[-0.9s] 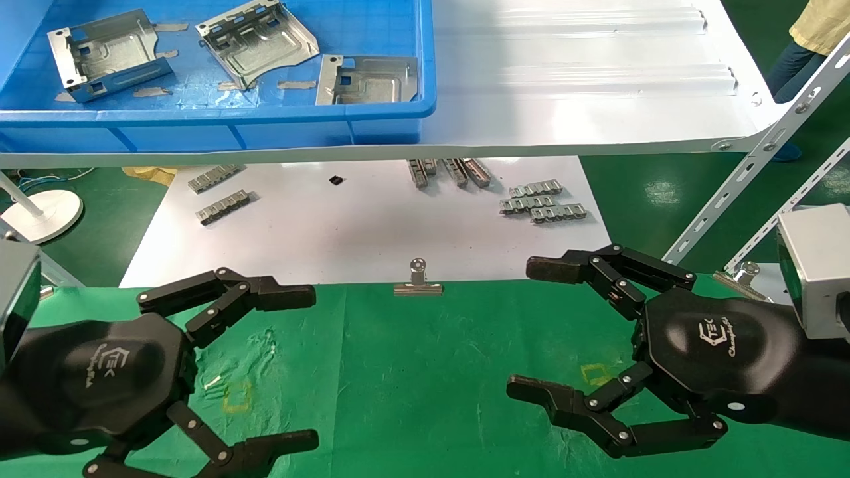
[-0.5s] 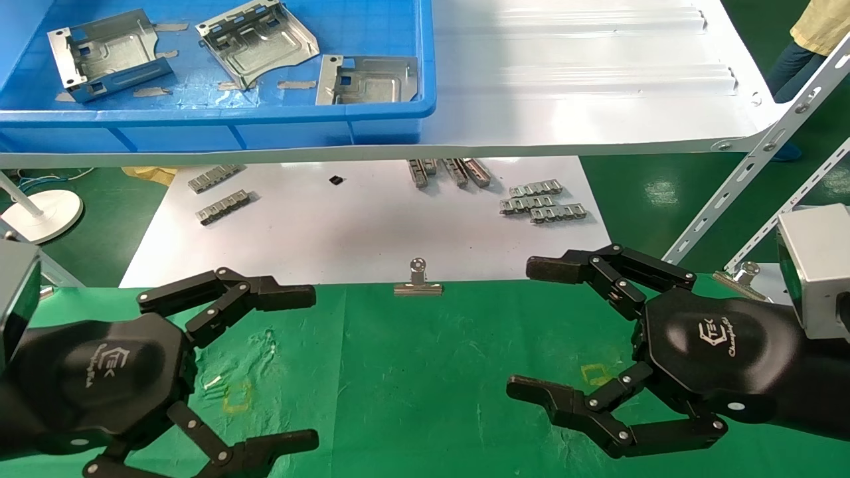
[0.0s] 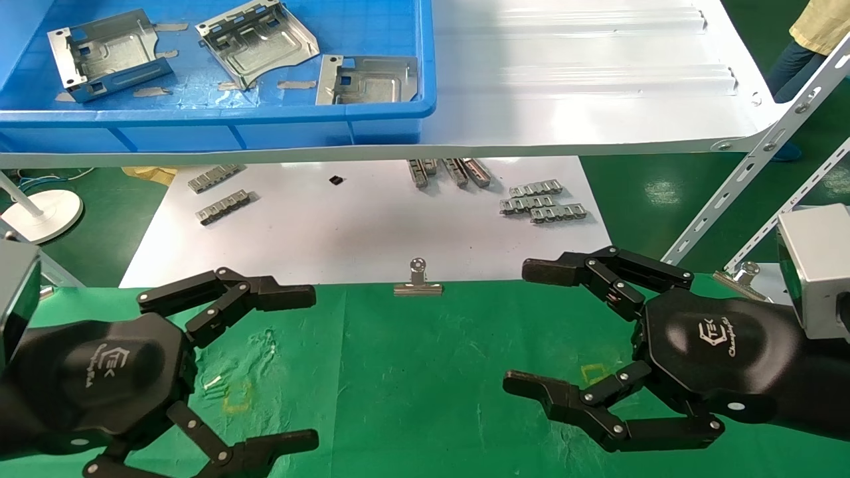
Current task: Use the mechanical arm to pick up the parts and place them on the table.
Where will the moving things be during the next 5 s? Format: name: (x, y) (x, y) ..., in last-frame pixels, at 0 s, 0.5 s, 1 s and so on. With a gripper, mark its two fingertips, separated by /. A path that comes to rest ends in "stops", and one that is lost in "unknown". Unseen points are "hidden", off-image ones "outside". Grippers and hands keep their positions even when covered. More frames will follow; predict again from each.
silver metal bracket: (258, 41) (258, 41) (258, 41) (258, 41) (258, 41) (258, 41) (258, 41) (256, 37) (252, 29) (260, 21) (267, 14)
robot's left gripper: (319, 413)/(314, 298) (319, 413)/(314, 298) (319, 413)/(314, 298) (316, 403)/(310, 287) (294, 107)/(255, 30) (270, 15)/outside (264, 34)/outside (254, 35)/(221, 8) (232, 14)/(218, 3) outside outside
robot's right gripper: (559, 368)/(564, 279) (549, 353)/(554, 288) (542, 331)/(545, 304) (541, 320)/(542, 314) (541, 319)/(542, 314) (541, 319)/(542, 314) (541, 320)/(542, 313) (542, 333)/(546, 302) (551, 356)/(556, 286) (559, 369)/(565, 279) (561, 371)/(566, 278)

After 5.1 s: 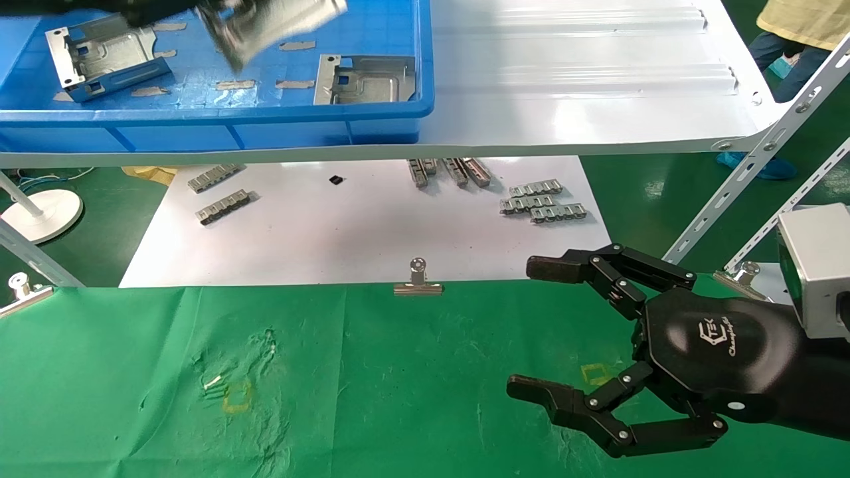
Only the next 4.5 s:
silver metal bracket: (268, 12) (243, 231) (220, 372) (226, 392) (239, 377) stops
robot's left gripper: outside (238, 174)/(236, 163) (225, 332)/(226, 323) (222, 340)/(223, 329) (225, 338)/(225, 310) (234, 348)/(230, 296) (260, 345)/(252, 280) (287, 343)/(276, 270) (306, 358)/(295, 272) (317, 398)/(310, 290)

